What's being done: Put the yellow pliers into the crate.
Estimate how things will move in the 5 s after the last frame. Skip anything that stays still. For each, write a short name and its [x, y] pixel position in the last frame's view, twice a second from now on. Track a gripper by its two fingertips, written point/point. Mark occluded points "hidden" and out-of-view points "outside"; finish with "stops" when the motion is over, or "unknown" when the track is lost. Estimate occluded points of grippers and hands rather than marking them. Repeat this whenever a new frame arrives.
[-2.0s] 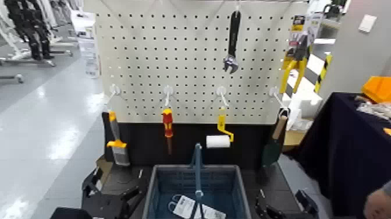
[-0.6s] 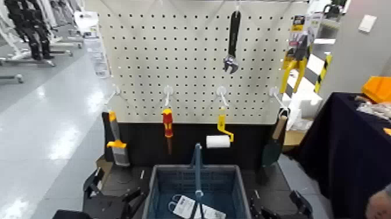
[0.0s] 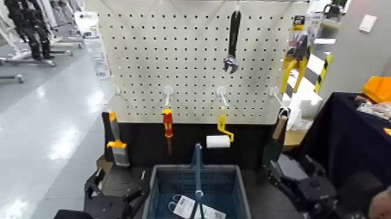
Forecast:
yellow pliers in packaging: [298, 52] [298, 52] [298, 52] [298, 52] [298, 52] [298, 52] [298, 52] [301, 47] [306, 41] [311, 34] [310, 40]
robot's left gripper: [104, 172]/[146, 175] [105, 172]/[147, 174] [108, 170]/[149, 173] [110, 168]/[151, 172] stops
robot's right gripper: [269, 168]/[304, 161] [287, 137]/[319, 127] [299, 110]/[329, 95] [303, 88]/[329, 70] [299, 73]/[320, 54] [291, 68]/[307, 49] [289, 59]/[300, 46] [294, 48]/[296, 45] [296, 43]/[298, 41] [304, 29]/[306, 27] [310, 33]/[312, 30]

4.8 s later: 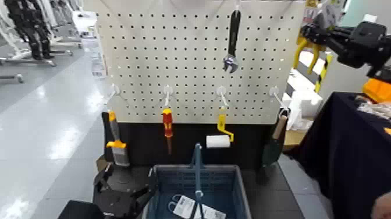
yellow pliers in packaging: [314, 30] [305, 56] [292, 86] [266, 124] [244, 150] [229, 166] [221, 175] [221, 179] [222, 189] [226, 190] [224, 186]
robot's left gripper: [113, 168]/[153, 172] [114, 167]/[154, 171] [118, 165]/[158, 170] [119, 163]/[159, 169] [117, 164]/[157, 169] [117, 163]/[157, 169] [118, 163]/[158, 169] [118, 163]/[158, 168] [118, 163]/[158, 168] [117, 164]/[157, 169] [115, 165]/[155, 170]
robot's right gripper: [308, 30]/[310, 27] [307, 45]/[309, 43] [283, 89]/[285, 87] [257, 123]/[259, 121] [235, 148]/[236, 147] [223, 165]/[224, 163] [216, 172]/[217, 170] [214, 175]/[216, 174] [214, 183]/[219, 176] [219, 181]/[234, 165] [237, 176]/[268, 162]

